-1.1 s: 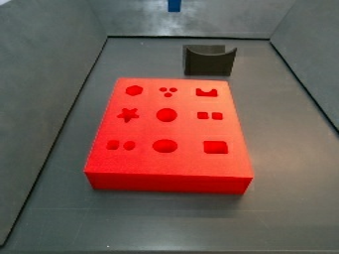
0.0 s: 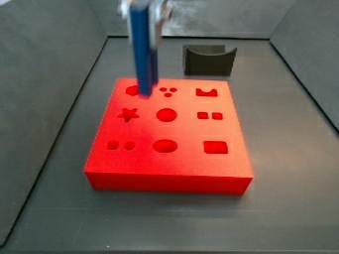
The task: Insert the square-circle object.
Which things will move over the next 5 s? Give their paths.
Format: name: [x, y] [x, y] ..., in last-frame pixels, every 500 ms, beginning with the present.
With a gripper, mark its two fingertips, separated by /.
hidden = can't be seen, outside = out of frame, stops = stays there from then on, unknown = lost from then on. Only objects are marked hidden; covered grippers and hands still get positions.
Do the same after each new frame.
blue square-circle peg: [145, 47] [136, 65] [127, 84] [118, 94] [111, 99] [112, 102] [115, 106] [115, 108] [115, 113] [115, 119] [118, 123]
gripper: [160, 46]/[131, 42] [150, 77]/[128, 68] [139, 87]/[125, 75] [119, 101]/[116, 85] [108, 107]/[113, 89] [103, 113]/[110, 93] [109, 118]/[118, 97] [109, 115]/[119, 97] [108, 121]/[116, 102] [112, 125]/[118, 107] [116, 133]/[121, 115]

